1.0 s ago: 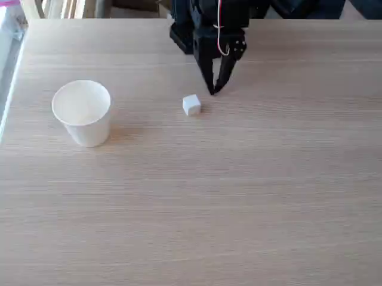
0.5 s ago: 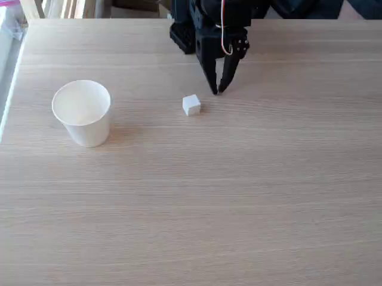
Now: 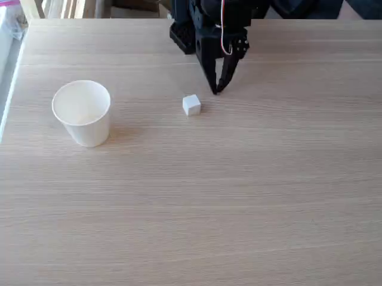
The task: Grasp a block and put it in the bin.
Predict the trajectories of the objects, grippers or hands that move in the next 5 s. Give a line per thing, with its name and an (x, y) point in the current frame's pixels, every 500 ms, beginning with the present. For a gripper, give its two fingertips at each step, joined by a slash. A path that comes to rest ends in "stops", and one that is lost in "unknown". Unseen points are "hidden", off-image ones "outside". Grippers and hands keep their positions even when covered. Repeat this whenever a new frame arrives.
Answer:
small white cube: (192, 105) (192, 105) (192, 105) (192, 105) (192, 105) (192, 105) (192, 105) (192, 105) (192, 105) (179, 99) (163, 91)
gripper: (216, 92)/(216, 92) (216, 93)/(216, 93) (216, 93)/(216, 93) (213, 92)/(229, 89) (207, 100)/(225, 98) (189, 106)/(212, 106) (182, 105)/(206, 106) (182, 105)/(205, 105) (179, 108)/(203, 108) (177, 108)/(188, 108) (169, 108)/(179, 108)

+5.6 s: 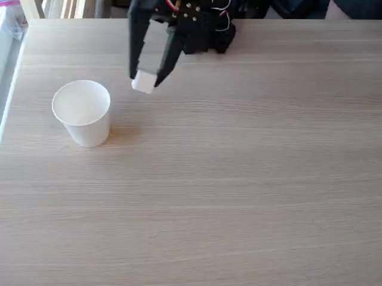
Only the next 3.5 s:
small white cube: (144, 81) (97, 93) (71, 98) hidden hidden hidden hidden hidden
gripper: (137, 83)/(149, 87) (76, 93)/(88, 98) (54, 98)/(65, 103) (67, 98)/(79, 102) (74, 104)/(91, 109) (108, 95)/(108, 95) (187, 103)/(187, 103) (205, 95)/(205, 95)

